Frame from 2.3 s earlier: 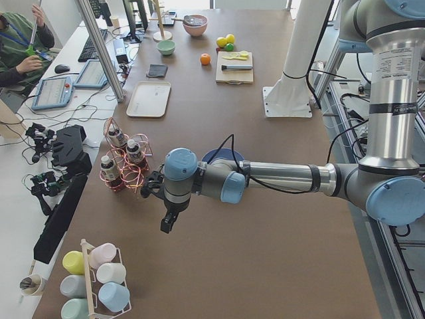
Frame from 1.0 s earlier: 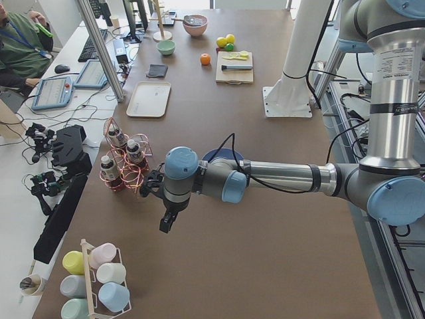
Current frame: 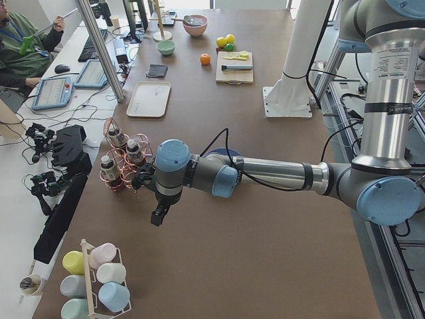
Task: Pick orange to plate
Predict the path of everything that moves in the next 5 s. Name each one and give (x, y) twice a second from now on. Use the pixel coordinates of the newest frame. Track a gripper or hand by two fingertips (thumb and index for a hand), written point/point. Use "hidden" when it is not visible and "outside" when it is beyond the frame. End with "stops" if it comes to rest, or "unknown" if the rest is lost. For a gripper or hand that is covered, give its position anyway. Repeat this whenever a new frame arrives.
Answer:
hand on the left: (39, 78)/(41, 80) (32, 54)/(41, 59) (41, 56)/(46, 59) (45, 62)/(47, 64) (43, 71)/(45, 73) stops
hand on the right: (56, 21)/(60, 17) (67, 26)/(75, 25) (71, 27)/(80, 27) (73, 27)/(82, 27) (74, 27)/(82, 27) (73, 31)/(80, 32) (74, 31)/(81, 32) (75, 29)/(83, 31) (76, 28)/(84, 29) stops
robot's left gripper: (159, 222)/(173, 201) (161, 223)/(174, 202) (160, 217)/(173, 197) (162, 215)/(176, 195) (157, 214)/(172, 194) (157, 215)/(172, 195) (159, 217)/(173, 198) (170, 202)/(181, 182) (185, 202)/(193, 183) (195, 195)/(201, 177) (200, 193)/(206, 175)
robot's right gripper: outside (210, 1)/outside outside (210, 0)/outside outside outside outside (209, 0)/outside (208, 3)/outside (206, 9)/(206, 5) (205, 11)/(206, 7)

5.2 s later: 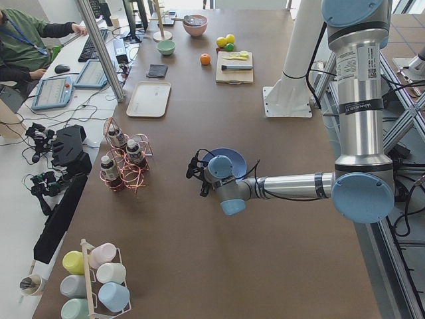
blue plate: (224, 164) (224, 163) (225, 162) (224, 147) (223, 133) (218, 114) (214, 101) (214, 94) (219, 93) stops
robot's left gripper: (203, 191)/(209, 173) (208, 188)/(214, 172) (210, 185)/(214, 176) (212, 179)/(212, 179) (213, 158)/(213, 158) (210, 133)/(211, 132) (207, 117)/(207, 117) (216, 104)/(216, 103) (222, 104)/(222, 104) stops
robot's right gripper: (205, 11)/(206, 7) (205, 11)/(206, 8) (205, 12)/(206, 8) (205, 12)/(206, 8) (205, 13)/(205, 9) (200, 19)/(200, 15) (194, 31)/(195, 27) (193, 43)/(195, 38) (196, 51)/(198, 45) (200, 56)/(201, 49) (203, 58)/(204, 51)

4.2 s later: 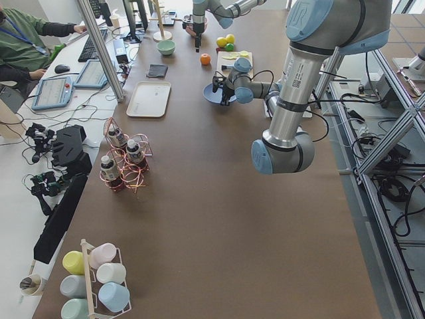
orange: (205, 59) (205, 59) (205, 59) (205, 59) (205, 59) (205, 59) (205, 59) (206, 59) (212, 70) (219, 81) (219, 91)
hand on the left: (44, 70)/(46, 72) (45, 67)/(47, 70) (46, 65)/(48, 68) (48, 61)/(51, 64) (52, 53)/(57, 54) stops
robot's left gripper: (221, 106)/(221, 105) (220, 105)/(220, 105) (220, 108)/(220, 107) (219, 110)/(219, 110) (218, 111)/(218, 110) (217, 114)/(218, 109) (215, 116)/(215, 103) (201, 114)/(203, 101) (184, 123)/(190, 111) (183, 145)/(189, 132) (190, 160)/(193, 146)
robot's right gripper: (198, 53)/(200, 47) (202, 57)/(203, 50) (204, 60)/(205, 53) (204, 61)/(206, 54) (205, 62)/(206, 55) (205, 64)/(206, 56) (204, 64)/(205, 58) (204, 62)/(204, 57) (208, 74)/(208, 69) (218, 88)/(217, 82) (218, 97)/(217, 90)

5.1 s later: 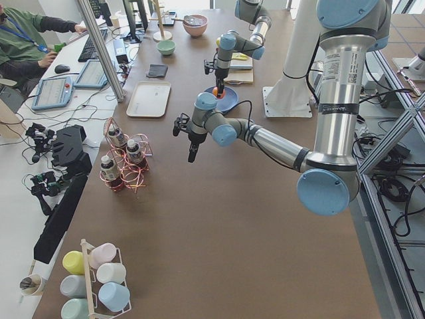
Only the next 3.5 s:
hand on the left: (52, 52)/(57, 53) (52, 53)/(57, 54) (48, 53)/(53, 54) (37, 49)/(42, 52) (28, 48)/(32, 52) (27, 58)/(31, 61) stops
hand on the right: (81, 29)/(87, 29) (81, 29)/(87, 29) (72, 32)/(77, 33) (47, 40)/(47, 43) (26, 48)/(22, 52) (24, 57)/(18, 59) stops
robot's left gripper: (190, 162)/(194, 147) (190, 163)/(194, 149) (190, 164)/(195, 150) (189, 181)/(195, 166) (181, 207)/(190, 189) (180, 223)/(188, 202) (184, 228)/(191, 206) (188, 236)/(194, 212)
robot's right gripper: (218, 98)/(217, 91) (217, 101)/(216, 94) (216, 98)/(217, 89) (210, 66)/(211, 58) (202, 35)/(201, 27) (203, 10)/(203, 4) (209, 4)/outside (212, 6)/(213, 0)

